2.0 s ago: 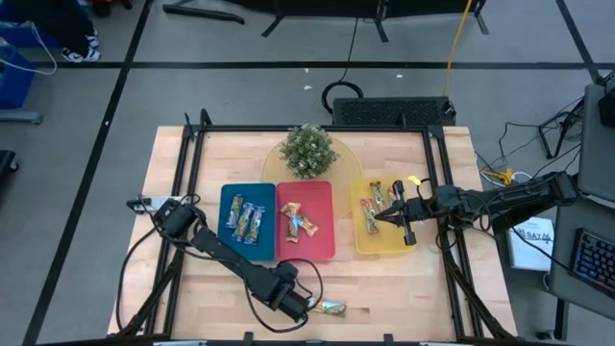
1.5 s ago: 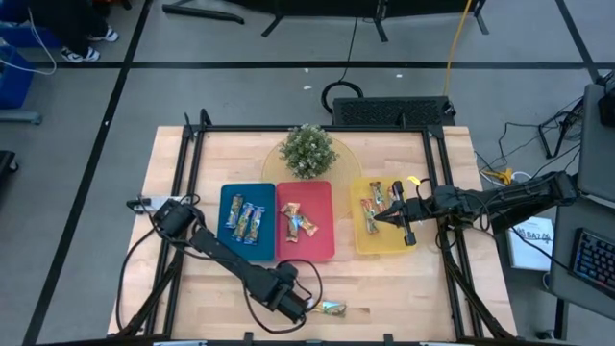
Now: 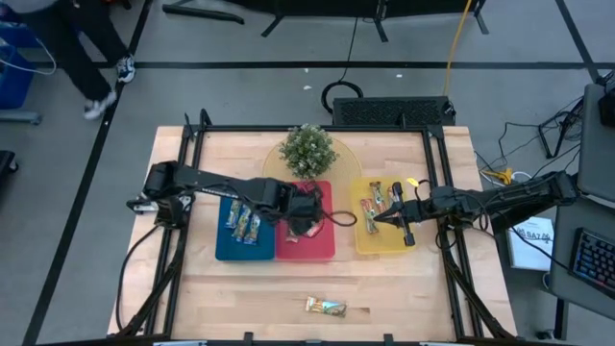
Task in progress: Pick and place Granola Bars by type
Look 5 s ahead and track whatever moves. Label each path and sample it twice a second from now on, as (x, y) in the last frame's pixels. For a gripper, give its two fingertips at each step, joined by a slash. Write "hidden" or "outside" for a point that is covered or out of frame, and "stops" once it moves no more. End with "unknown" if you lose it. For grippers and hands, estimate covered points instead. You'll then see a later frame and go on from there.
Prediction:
robot's left gripper: (305, 201)/(301, 204) (300, 212)/(295, 213) (299, 219)/(293, 220) (305, 207)/(292, 210) (286, 244)/(286, 245) (272, 224)/(272, 224) (266, 227)/(266, 227) (267, 223)/(266, 225) (263, 234)/(263, 237) (266, 224)/(265, 226) (266, 224)/(265, 226)
robot's right gripper: (373, 218)/(373, 218) (373, 218)/(373, 218) (373, 218)/(373, 218) (373, 218)/(373, 218) (373, 217)/(373, 217) (374, 215)/(374, 215) (372, 197)/(372, 197) (351, 246)/(351, 246) (320, 305)/(320, 304) (331, 323)/(331, 309) (336, 321)/(336, 302)

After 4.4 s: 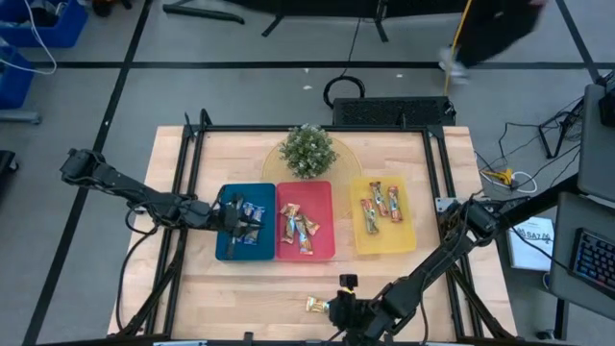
green and gold granola bar: (326, 308) (326, 310) (326, 312) (329, 305) (328, 279) (322, 243) (319, 227) stops
robot's left gripper: (265, 225)/(265, 228) (266, 224)/(265, 226) (266, 224)/(265, 226) (265, 224)/(265, 226) (266, 224)/(265, 226) (265, 224)/(265, 226) (266, 220)/(266, 223) (265, 220)/(265, 223) (265, 219)/(265, 222) (265, 218)/(265, 220) (262, 215)/(262, 215)
robot's right gripper: (328, 316)/(328, 305) (335, 321)/(335, 302) (335, 320)/(335, 302) (334, 313)/(334, 305) (331, 284)/(330, 277) (323, 235)/(320, 231) (315, 219)/(312, 217) (316, 220)/(313, 219) (316, 216)/(311, 214) (314, 223)/(308, 217) (336, 210)/(336, 209)

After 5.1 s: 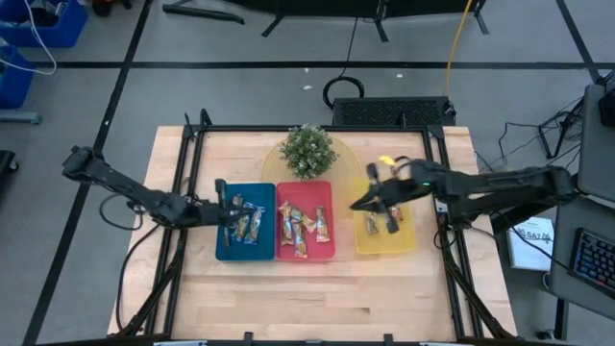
robot's left gripper: (257, 211)/(257, 211) (240, 199)/(240, 199) (237, 205)/(237, 205) (240, 206)/(240, 208) stops
robot's right gripper: (347, 206)/(347, 206) (381, 202)/(381, 202) stops

